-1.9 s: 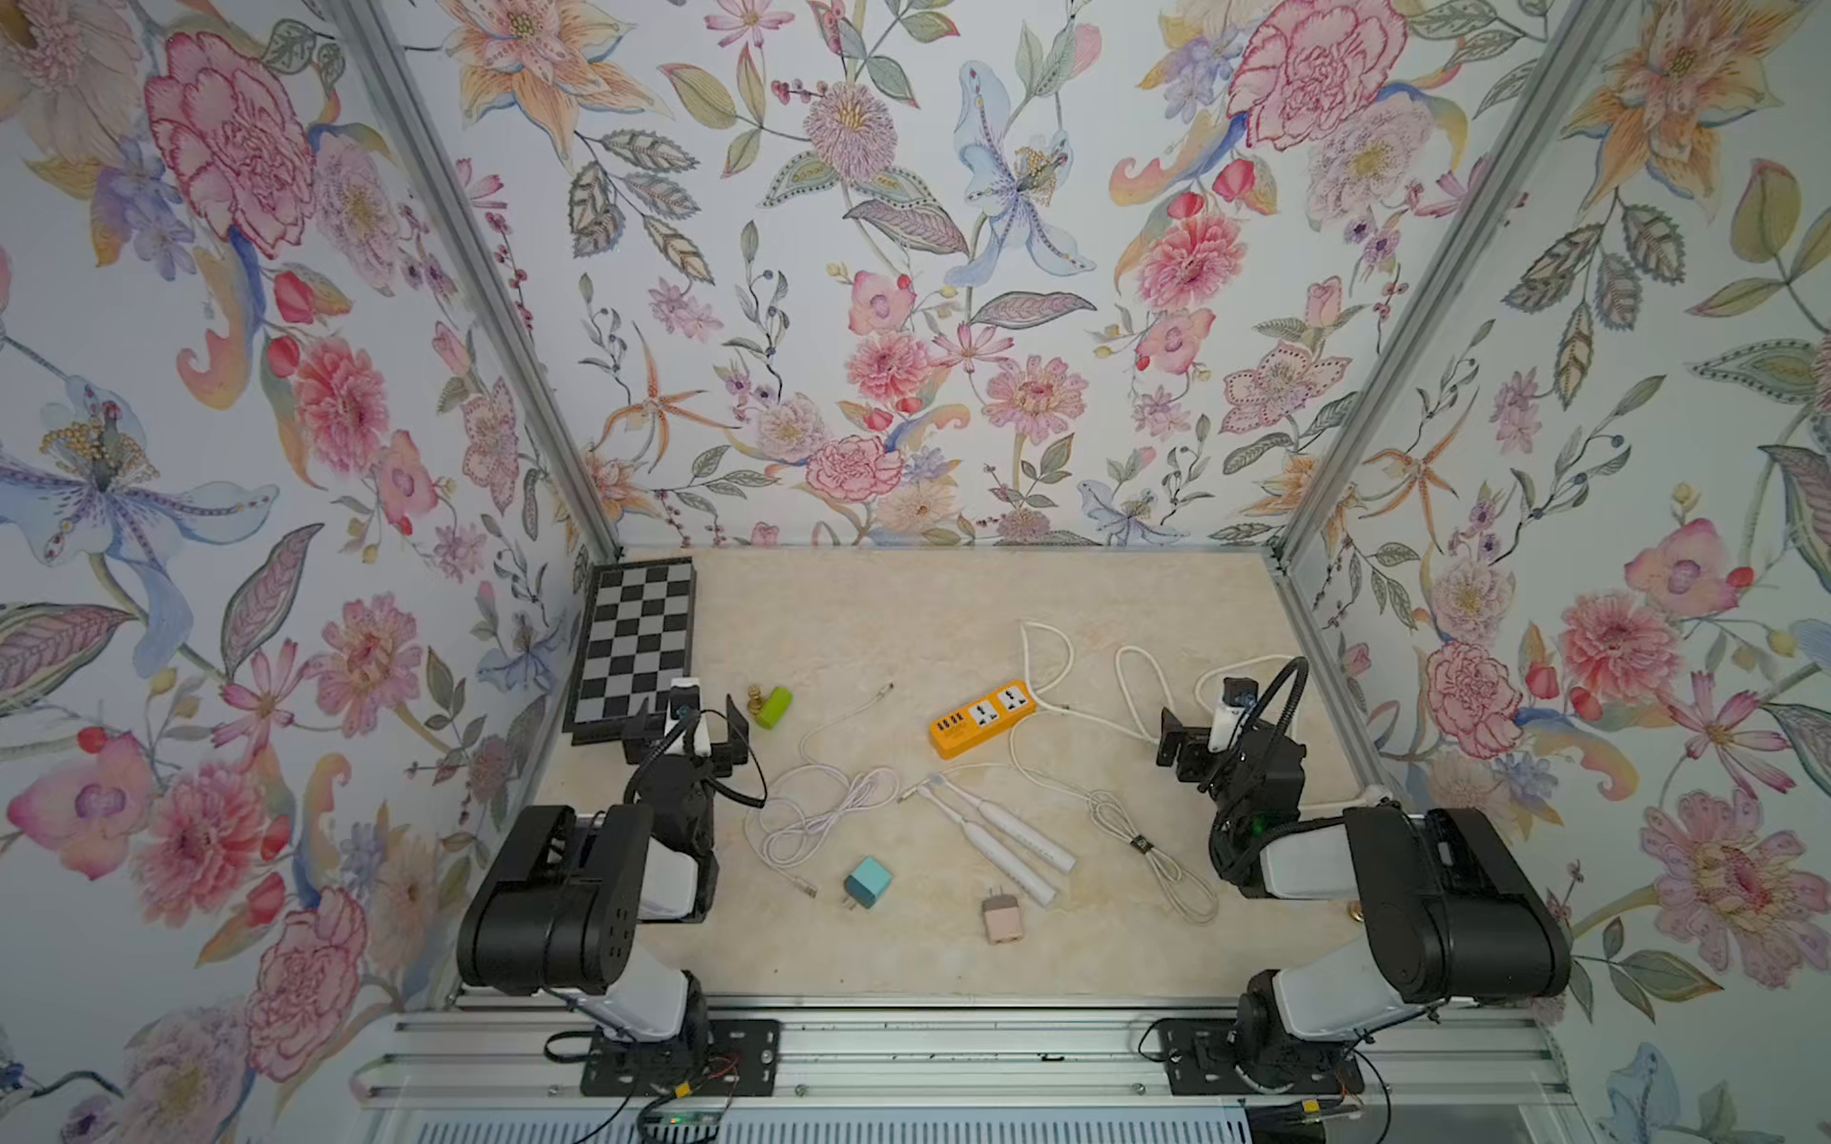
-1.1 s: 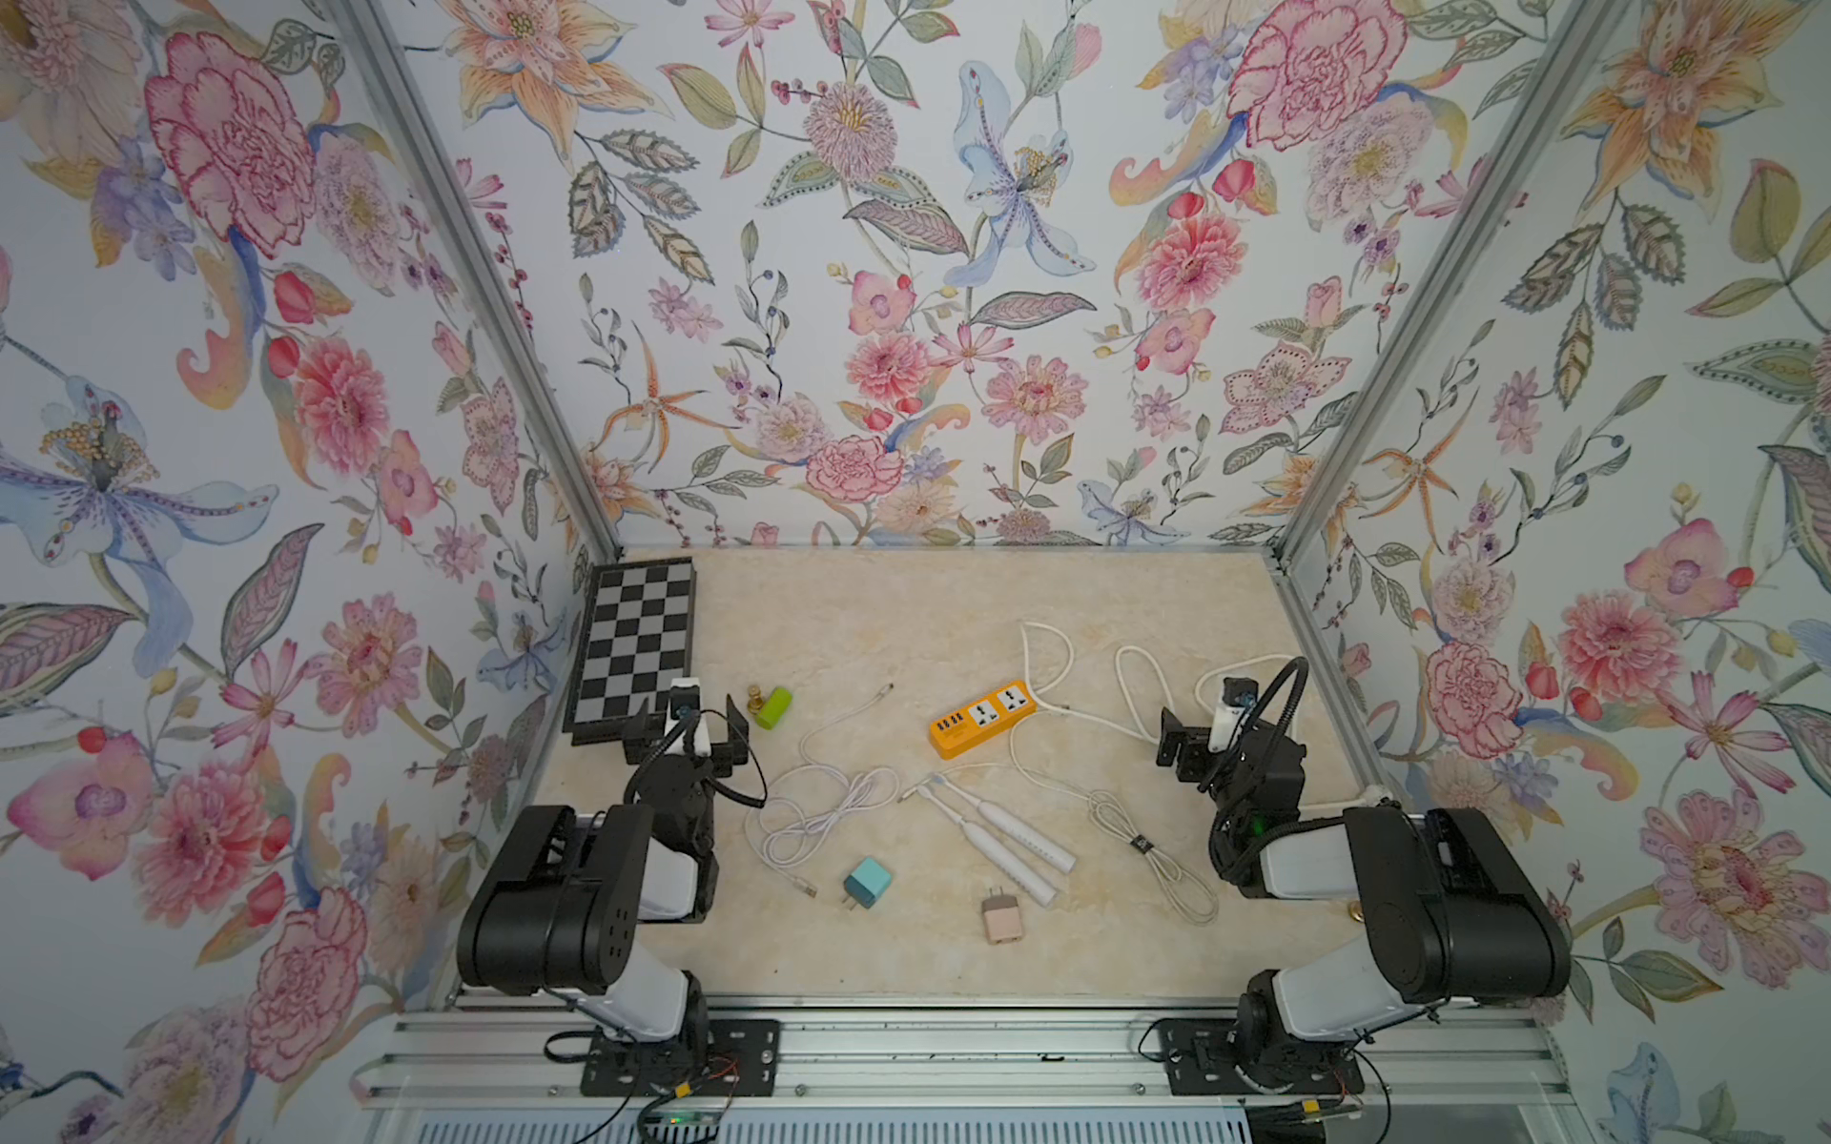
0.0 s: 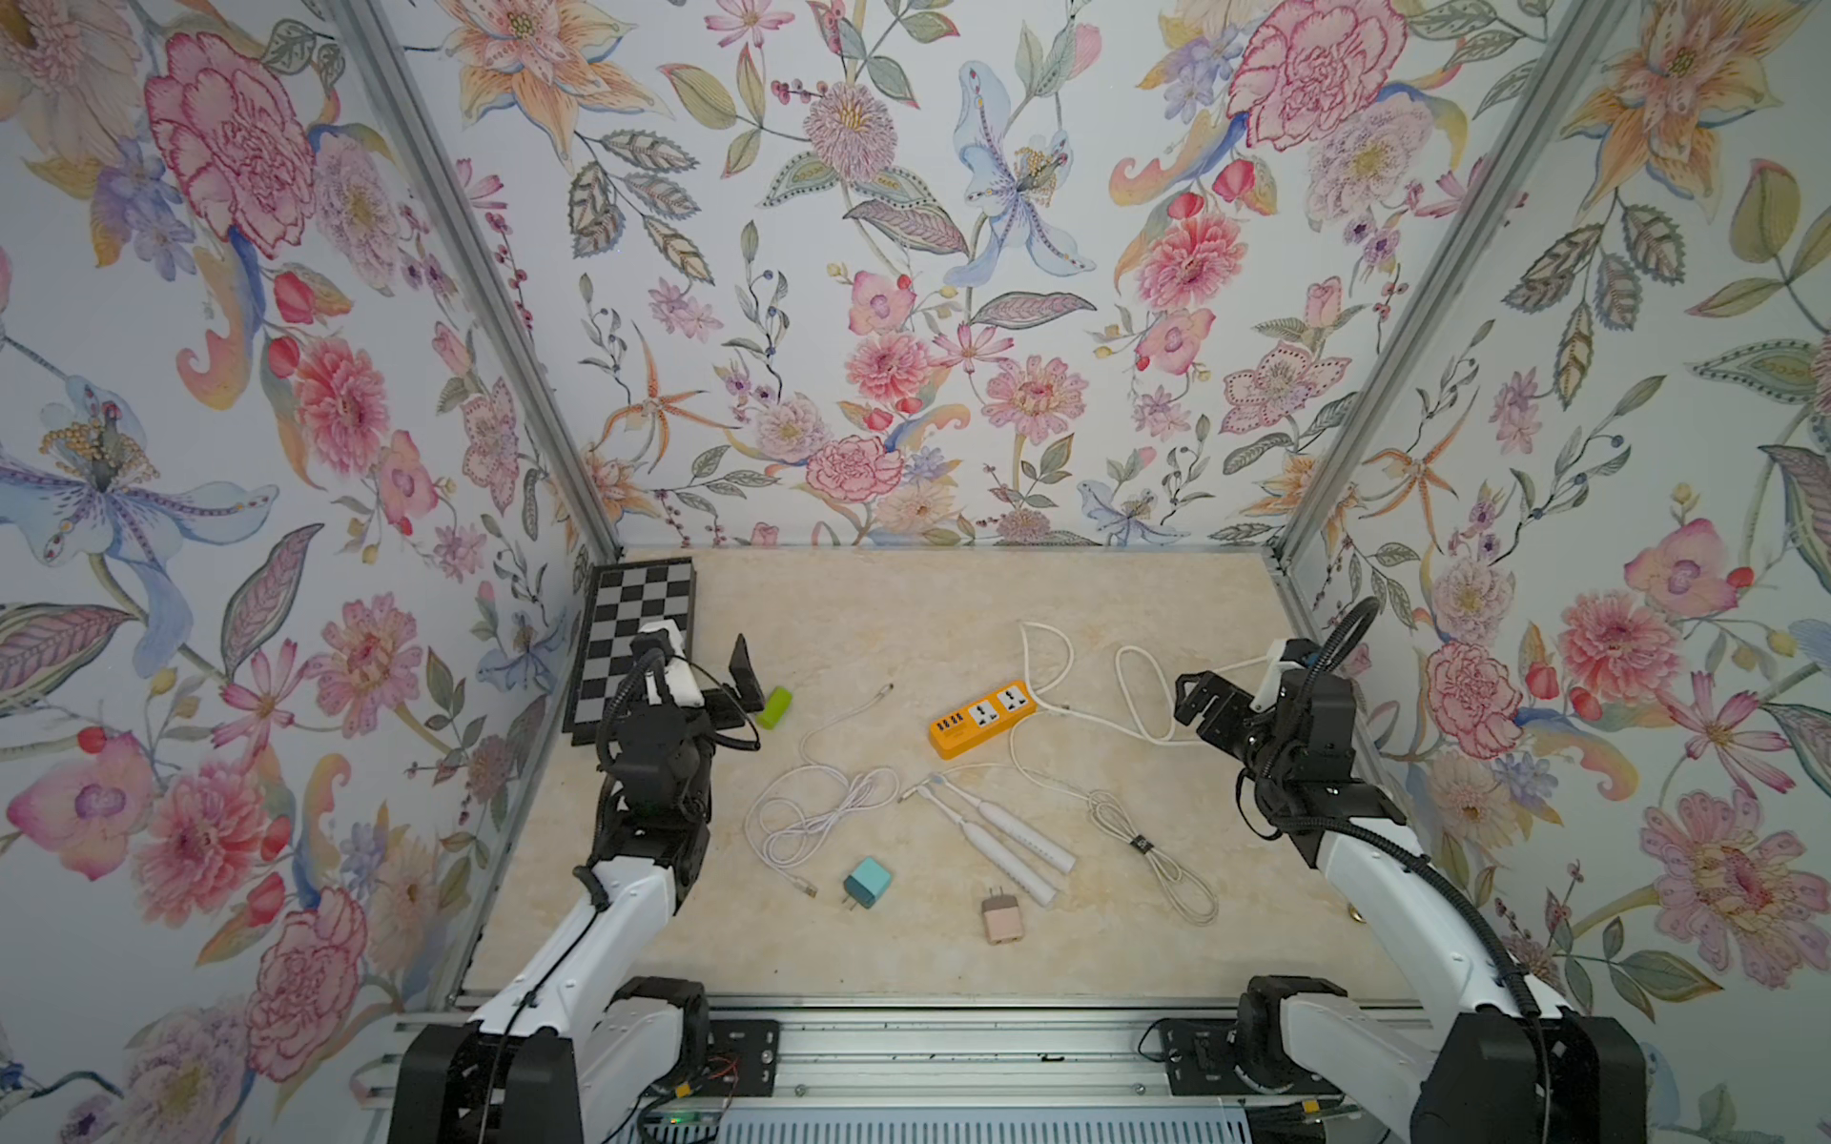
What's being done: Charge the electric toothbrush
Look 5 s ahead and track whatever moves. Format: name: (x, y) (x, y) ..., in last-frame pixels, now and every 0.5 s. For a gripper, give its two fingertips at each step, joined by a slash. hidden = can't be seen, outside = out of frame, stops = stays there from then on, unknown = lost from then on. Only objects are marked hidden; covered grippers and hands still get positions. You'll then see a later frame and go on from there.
orange power strip: (981, 718) (981, 718) (981, 718) (981, 718) (981, 718) (981, 718) (967, 715) (953, 713) (944, 709) stops
robot's left gripper: (663, 650)/(741, 638) (811, 675)/(880, 694) (913, 675)/(963, 713) (961, 681)/(993, 720) (982, 678)/(1008, 714) (983, 687)/(1012, 729) (983, 698)/(1003, 725) (940, 696)/(969, 708) (925, 689)/(964, 695) (894, 702)/(944, 713) (858, 842)/(916, 864)
robot's right gripper: (1181, 680)/(1240, 713) (1036, 727)/(1087, 752) (1042, 697)/(1089, 726) (1046, 691)/(1093, 721) (1052, 684)/(1099, 716) (1054, 680)/(1101, 711) (1057, 672)/(1105, 703) (1049, 674)/(1097, 701) (1042, 687)/(1094, 711) (1041, 706)/(1095, 723) (1007, 799)/(1058, 802)

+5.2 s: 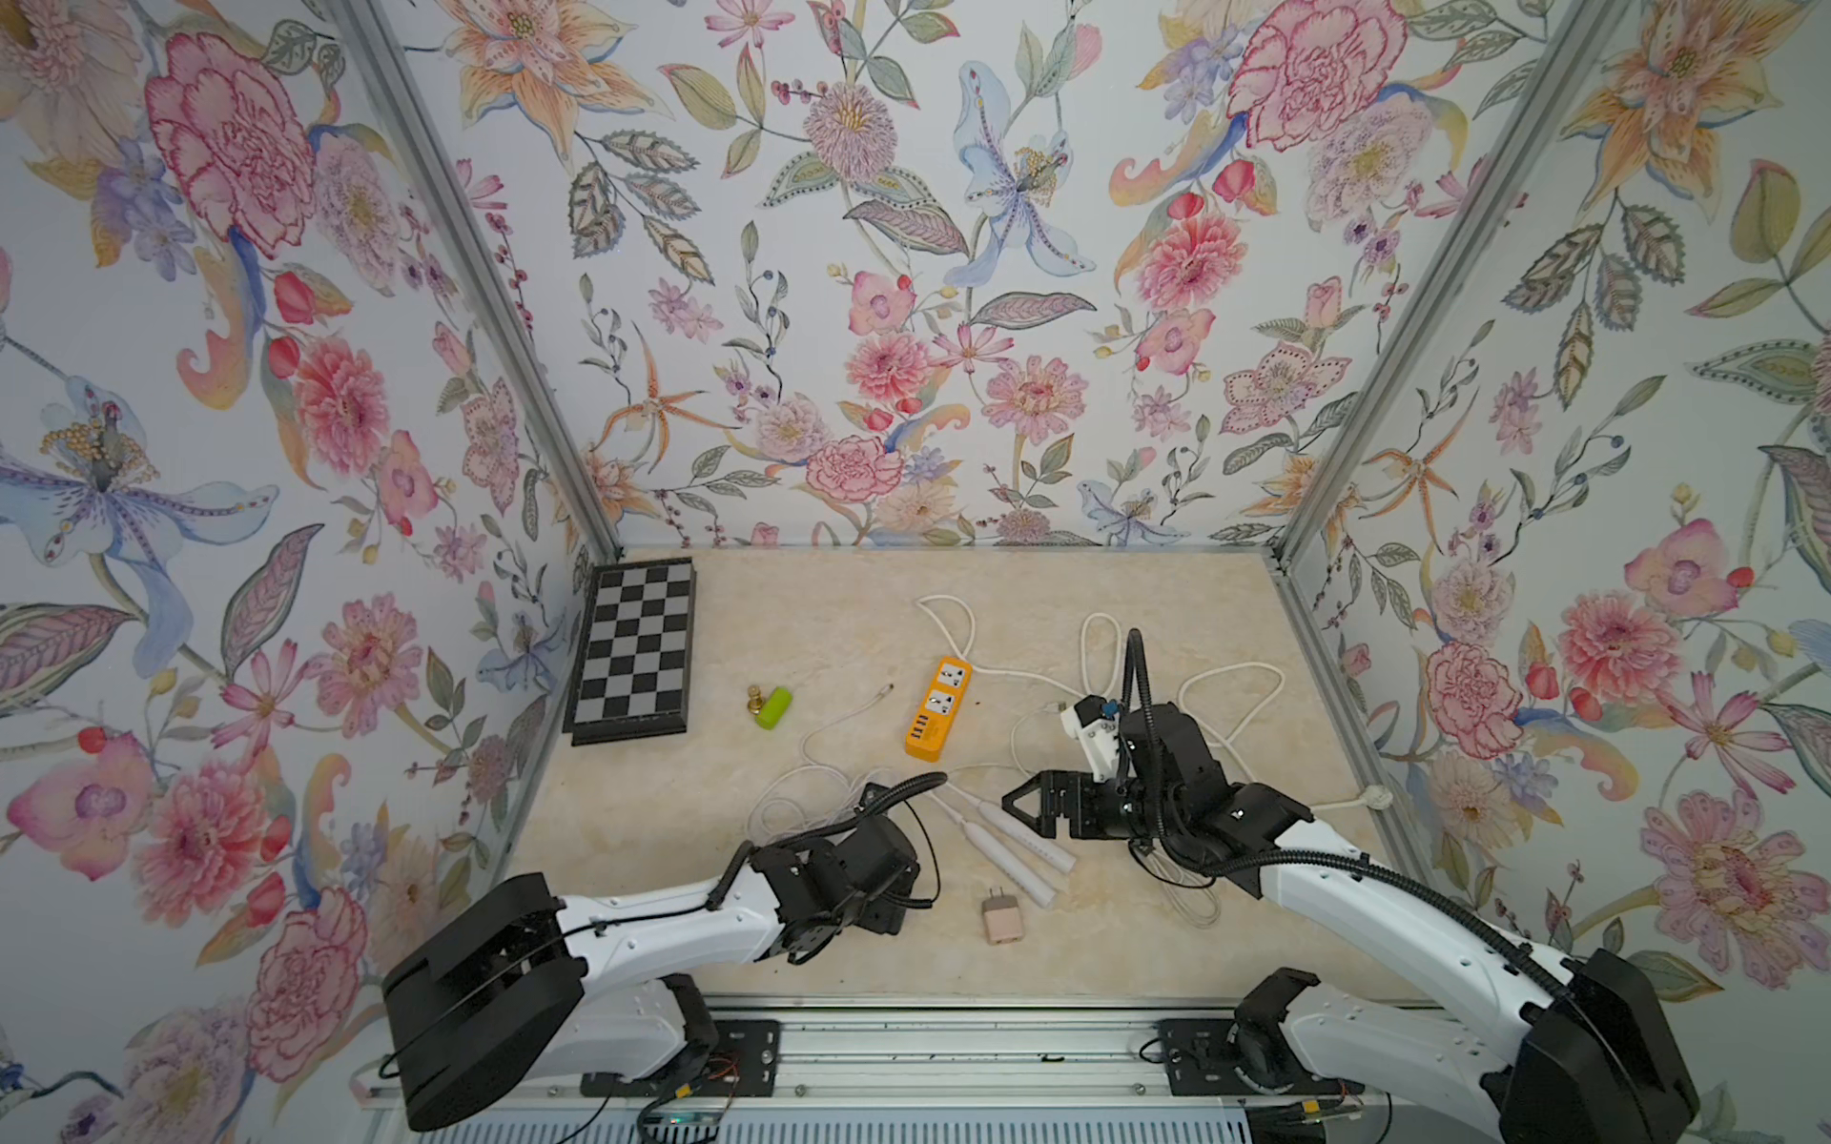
orange power strip: (938, 706) (938, 706) (938, 706) (938, 706) (938, 706) (938, 706) (946, 708) (960, 711) (973, 714) stops
robot's left gripper: (846, 869)/(903, 888) (865, 885)/(899, 897) (885, 864)/(914, 878) (966, 795)/(988, 825) (1001, 794)/(1018, 830) (1001, 786)/(1020, 825) (900, 713)/(960, 750) (873, 701)/(929, 706) (922, 713)/(964, 715) (959, 720)/(1004, 726) (913, 718)/(965, 726)
robot's right gripper: (1005, 803)/(1056, 805) (1004, 804)/(1056, 807) (1019, 799)/(1066, 810) (1004, 808)/(1032, 820) (993, 810)/(1009, 815) (997, 801)/(1007, 801) (1005, 723)/(1021, 727) (1001, 701)/(1020, 706) (1035, 678)/(1053, 684) (1016, 674)/(1034, 678) (991, 674)/(1008, 677)

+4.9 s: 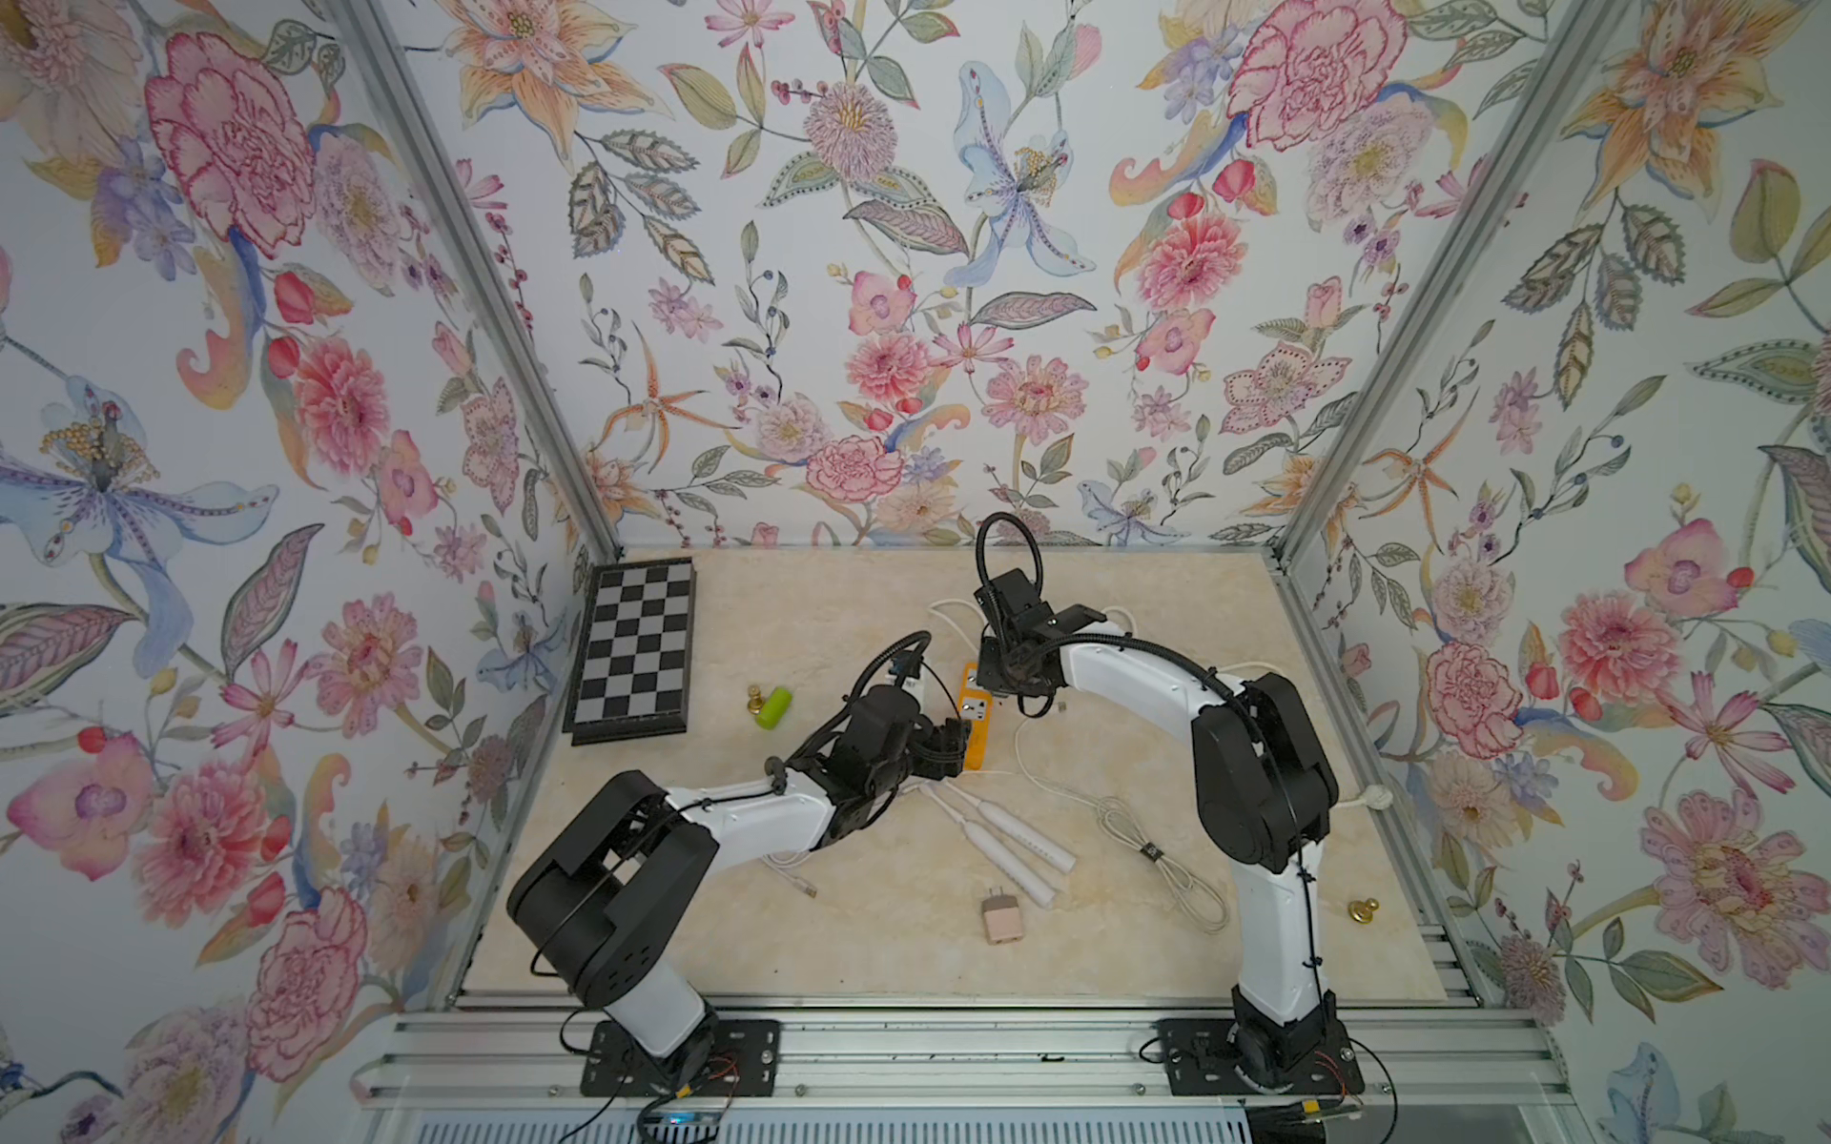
robot's left gripper: (918, 717)/(969, 725) (904, 712)/(960, 720) (896, 714)/(955, 723) (891, 719)/(951, 728) (883, 731)/(943, 740) (884, 731)/(943, 740) (894, 730)/(954, 741) (899, 732)/(956, 739) (897, 732)/(953, 739) (897, 734)/(952, 740) (896, 692)/(949, 708)
robot's right gripper: (993, 674)/(1010, 677) (978, 660)/(996, 662) (979, 664)/(997, 667) (979, 666)/(996, 670) (992, 667)/(1010, 670) (978, 672)/(1019, 675) (1016, 693)/(1066, 696) (1009, 771)/(1041, 769) (1013, 758)/(1028, 756) (1027, 760)/(1029, 760) (1101, 696)/(1102, 697)

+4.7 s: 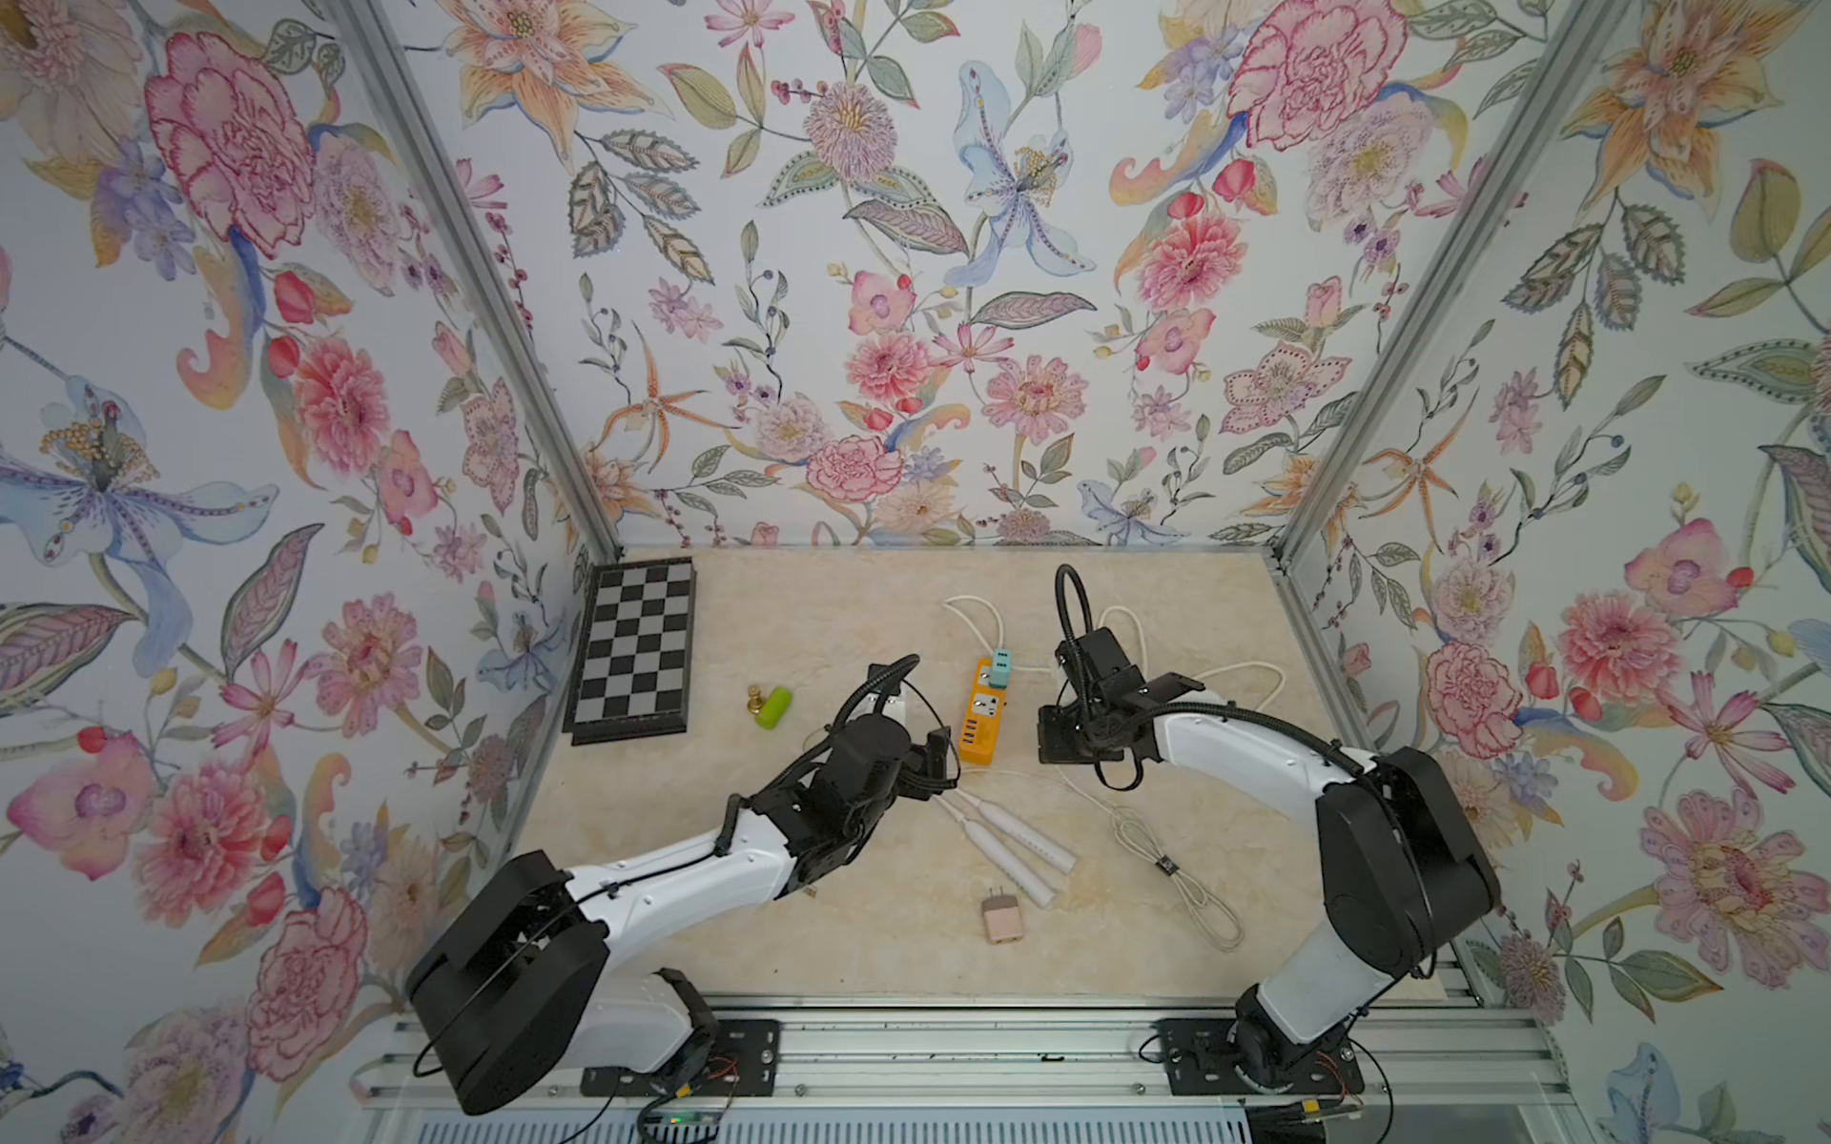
bundled white USB cable: (1170, 869) (1158, 839) (1136, 809) (1114, 787) (1096, 769) (1063, 736) (989, 725) (984, 764) (970, 752) (933, 726) (924, 729)
robot's left gripper: (895, 724)/(949, 732) (915, 663)/(965, 686) (1017, 642)/(1054, 677) (1089, 674)/(1117, 703) (1102, 670)/(1106, 673) (1082, 653)/(1084, 655) (1008, 641)/(1010, 642) (997, 663)/(998, 664) (975, 647)/(977, 649) (924, 622)/(926, 623) (887, 633)/(904, 641)
robot's right gripper: (1046, 745)/(1048, 745) (1113, 687)/(1114, 688) (1108, 671)/(1108, 671) (1095, 650)/(1095, 651) (1097, 639)/(1097, 640) (1123, 608)/(1139, 618) (1055, 641)/(1082, 622) (1007, 632)/(1026, 611) (1008, 635)/(1009, 634) (984, 645)/(985, 643) (966, 652)/(967, 651)

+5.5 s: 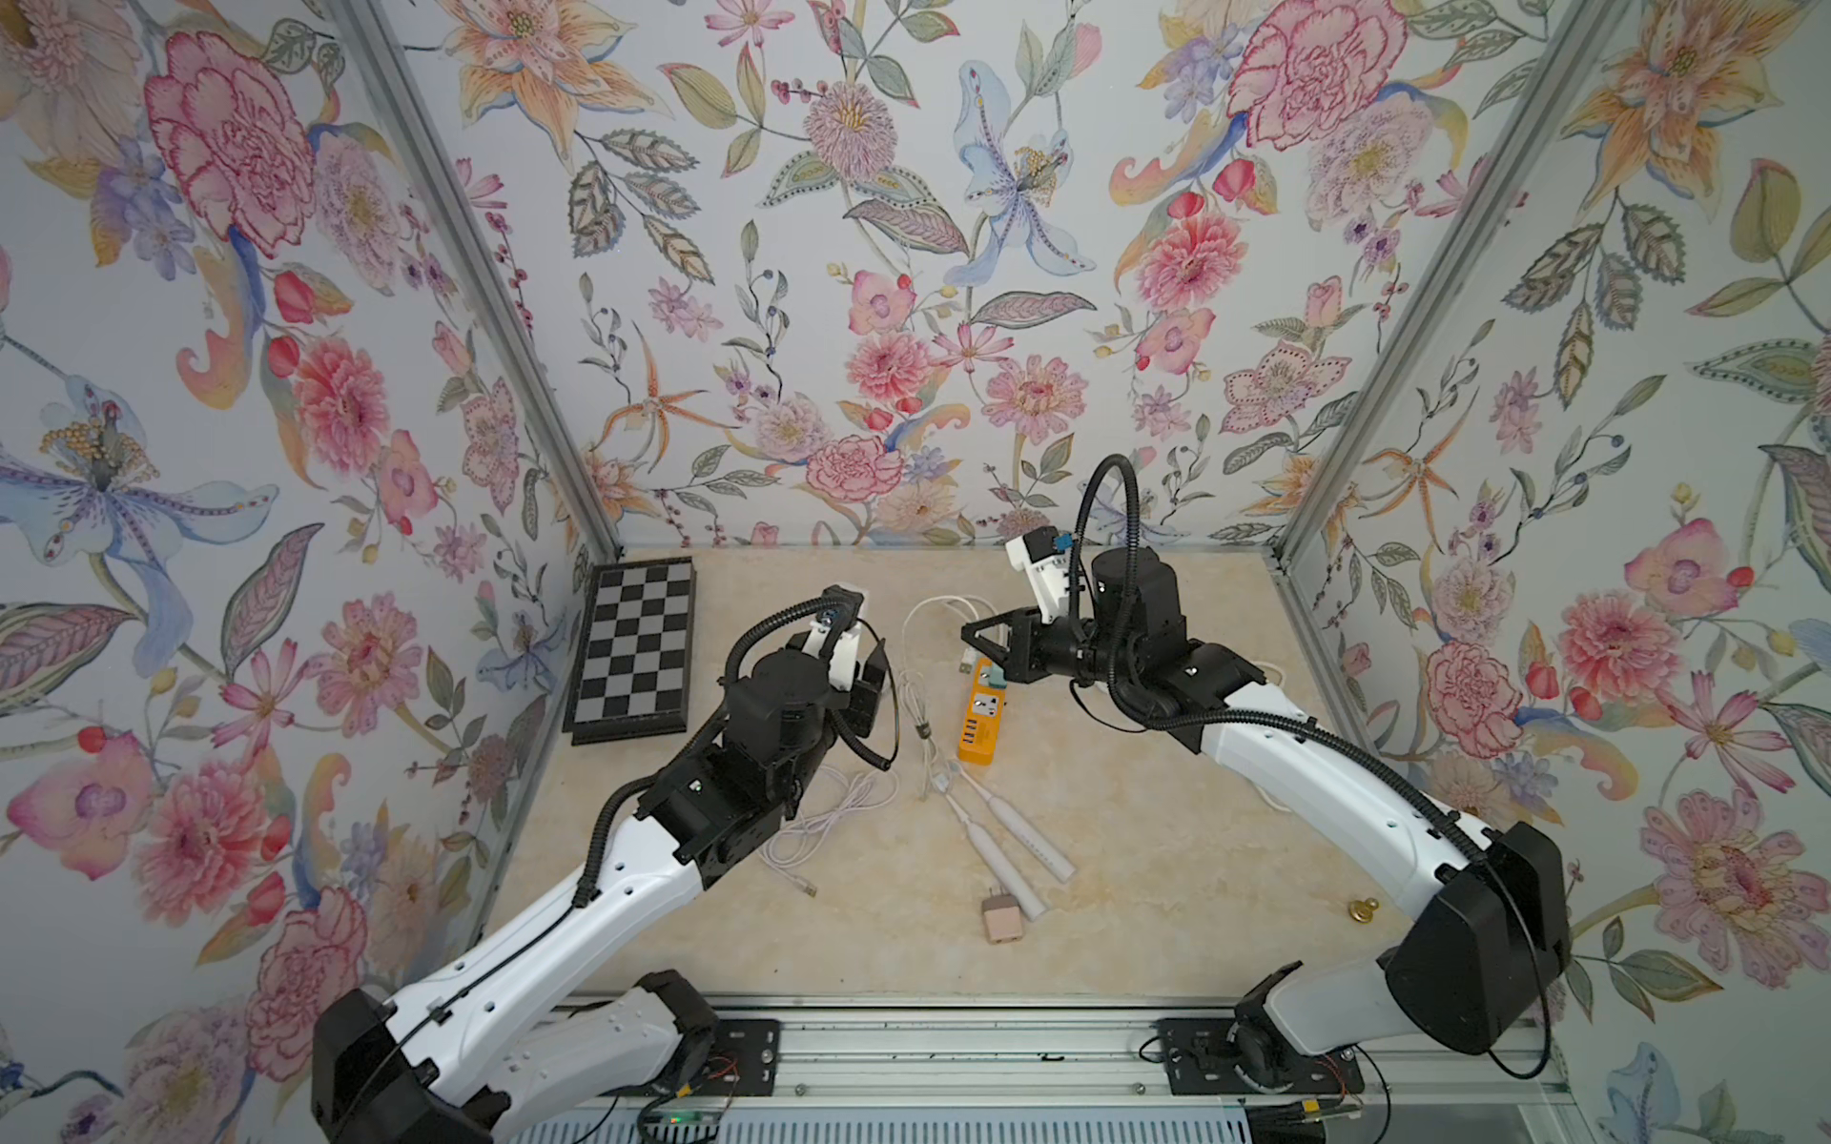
bundled white USB cable: (921, 715) (925, 713) (923, 712) (920, 714) (918, 713) (903, 708) (878, 702) (870, 696) (892, 708) (918, 724) (918, 731)
robot's left gripper: (839, 628)/(882, 643) (855, 659)/(901, 678) (900, 662)/(941, 685) (934, 656)/(957, 669) (950, 654)/(955, 657) (912, 642)/(917, 645) (904, 644)/(909, 647) (909, 647)/(914, 650) (897, 640)/(934, 664) (913, 652)/(950, 681) (945, 657)/(970, 683)
robot's right gripper: (964, 632)/(966, 632) (960, 636)/(962, 636) (948, 634)/(950, 634) (942, 634)/(943, 634) (943, 632)/(944, 631) (939, 614)/(973, 615) (906, 628)/(932, 630) (907, 619)/(914, 620) (919, 617)/(921, 617) (975, 635)/(976, 635) (972, 647)/(972, 646)

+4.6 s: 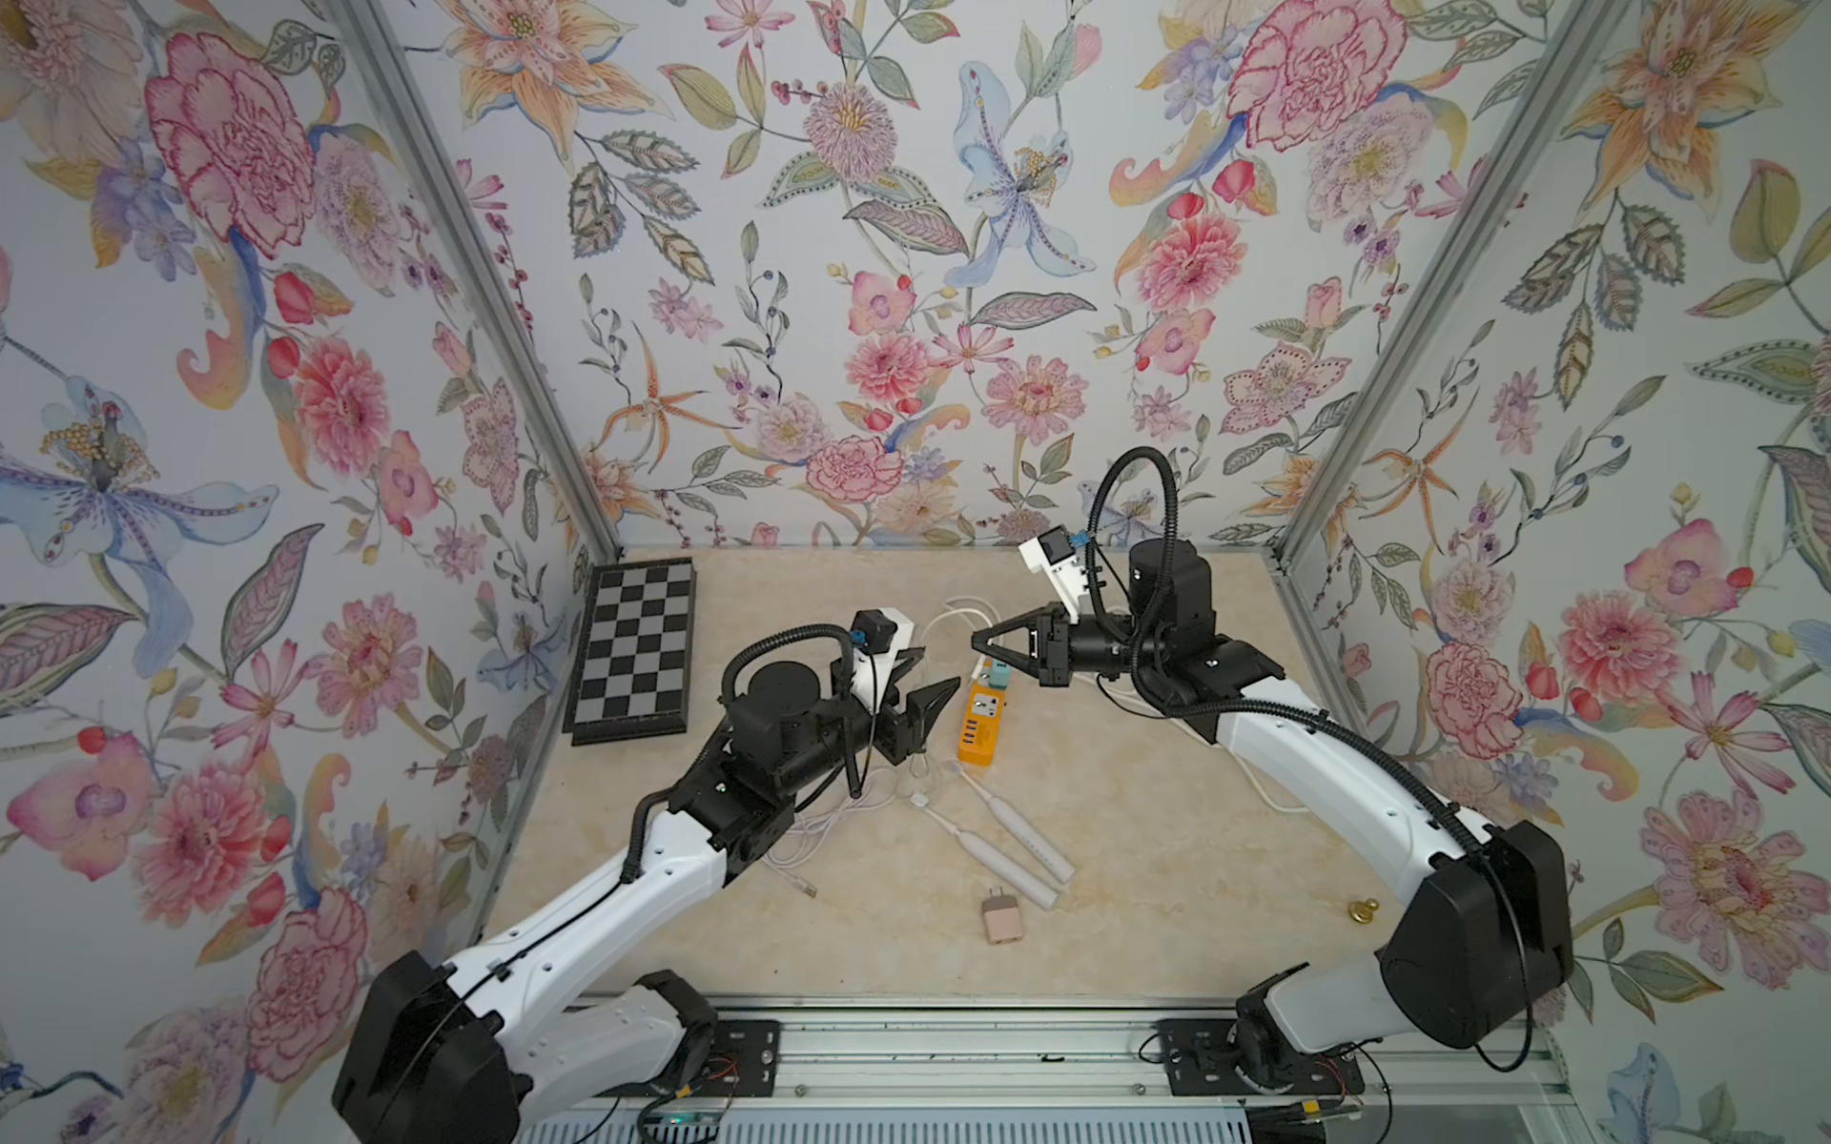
robot's left gripper: (924, 653)/(957, 680) (949, 661)/(973, 687) (965, 664)/(981, 683) (973, 665)/(985, 679) (976, 669)/(987, 683) (977, 672)/(987, 684) (980, 673)/(986, 680) (944, 638)/(953, 645) stops
robot's right gripper: (974, 640)/(974, 640) (971, 645)/(972, 644) (970, 645)/(970, 644) (967, 646)/(967, 645) (968, 650)/(968, 649) (970, 648)/(970, 647) (972, 648)/(972, 646) (976, 638)/(992, 619) (950, 627)/(979, 630) (939, 622)/(956, 625) (936, 618)/(939, 619)

